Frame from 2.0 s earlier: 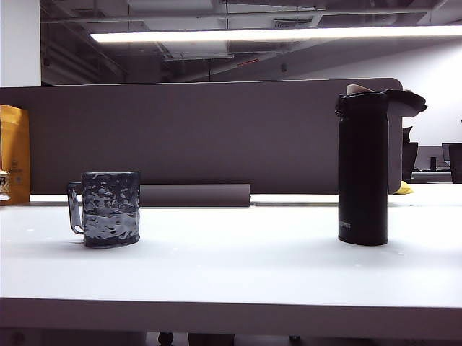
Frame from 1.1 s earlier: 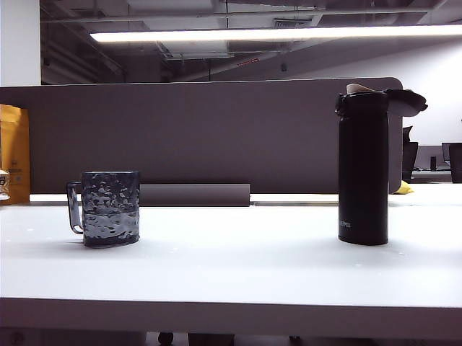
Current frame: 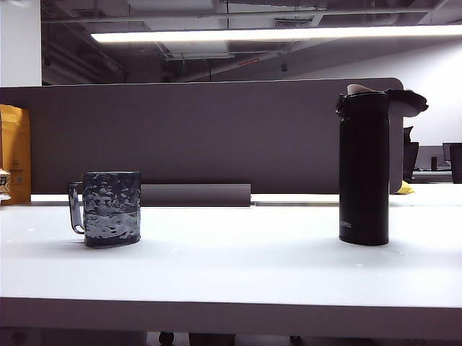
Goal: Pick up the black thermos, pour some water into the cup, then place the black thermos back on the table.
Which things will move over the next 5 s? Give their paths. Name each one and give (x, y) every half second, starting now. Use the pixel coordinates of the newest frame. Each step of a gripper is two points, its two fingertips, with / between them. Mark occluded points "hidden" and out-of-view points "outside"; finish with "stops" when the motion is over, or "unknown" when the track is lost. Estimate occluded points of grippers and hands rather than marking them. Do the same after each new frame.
black thermos: (365, 164) (365, 164) (365, 164) (365, 164) (366, 164) (357, 154) (255, 72) (192, 103) (172, 121) (165, 123) (163, 123)
robot's left gripper: (29, 0)/(29, 0) (133, 47)/(133, 47) (160, 92)/(160, 92) (166, 93)/(166, 93) (190, 100)/(190, 100) (211, 95)/(211, 95) (76, 125)/(76, 125) (88, 149)/(88, 149) (81, 157)/(81, 157) (78, 161)/(78, 161) (77, 163)/(77, 163)
robot's right gripper: outside (361, 81)/(417, 93) (346, 146)/(401, 149) (341, 175)/(396, 176) (327, 160)/(379, 158) (339, 168)/(377, 166) (236, 78)/(262, 65) (177, 136)/(188, 108) (171, 151)/(172, 119) (163, 141)/(159, 107) (164, 142)/(158, 108)

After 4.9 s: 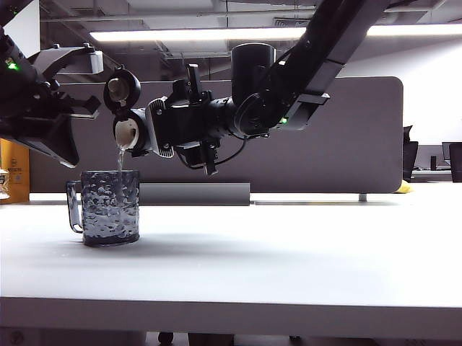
black thermos: (163, 123) (163, 123) (168, 122) (184, 115) (315, 56) (369, 104) (376, 157) (374, 163) stops
robot's left gripper: (77, 162)/(77, 162) (77, 164)/(77, 164) (76, 164)/(76, 164) (74, 134)/(74, 134) (151, 12)/(151, 12) (273, 69)/(273, 69) (313, 87)/(313, 87) (317, 87)/(317, 87) (283, 49)/(283, 49) outside outside
robot's right gripper: (164, 142)/(158, 108) (164, 142)/(158, 108) (164, 142)/(158, 108) (168, 140)/(181, 114) (268, 33)/(304, 31) (358, 111)/(396, 110) (348, 153)/(384, 152) (346, 166)/(382, 166) (379, 142)/(407, 143) outside outside

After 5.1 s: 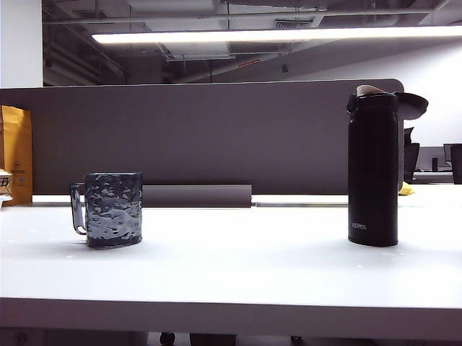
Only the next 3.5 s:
robot's left gripper: outside outside (29, 146)/(29, 146) (43, 135)/(43, 135) (40, 147)/(40, 147) (22, 144)/(22, 144) outside outside

